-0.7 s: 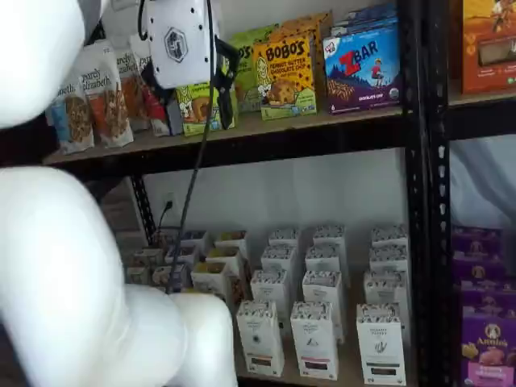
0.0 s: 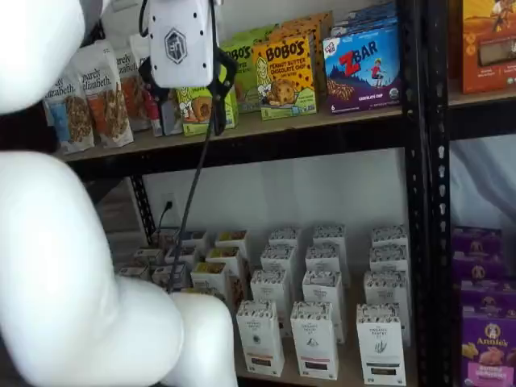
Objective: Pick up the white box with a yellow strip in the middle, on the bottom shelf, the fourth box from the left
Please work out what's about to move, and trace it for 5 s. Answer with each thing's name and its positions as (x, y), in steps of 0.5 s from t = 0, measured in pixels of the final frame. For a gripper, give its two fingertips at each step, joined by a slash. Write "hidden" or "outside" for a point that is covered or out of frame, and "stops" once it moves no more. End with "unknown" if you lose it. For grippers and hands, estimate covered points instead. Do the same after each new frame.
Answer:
gripper: (169, 122)/(217, 124) (181, 134)/(227, 131) (192, 150)/(236, 146) (198, 171)/(240, 168) (201, 189)/(240, 187) (199, 203)/(236, 203) (196, 224)/(231, 225) (203, 239)/(237, 239) (210, 245)/(242, 247) (217, 255)/(249, 257) (220, 264)/(251, 266)

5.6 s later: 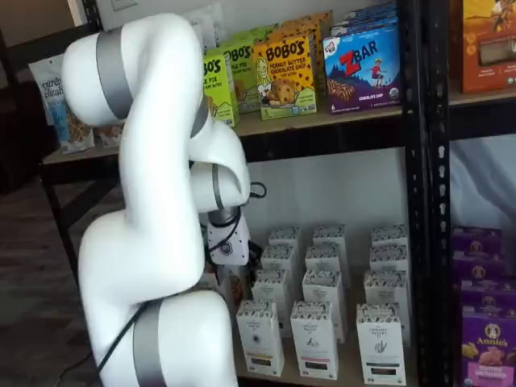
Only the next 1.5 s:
gripper: (224, 274)/(253, 275) (231, 279)/(260, 280) (232, 286)/(260, 287) (233, 291)/(260, 292)

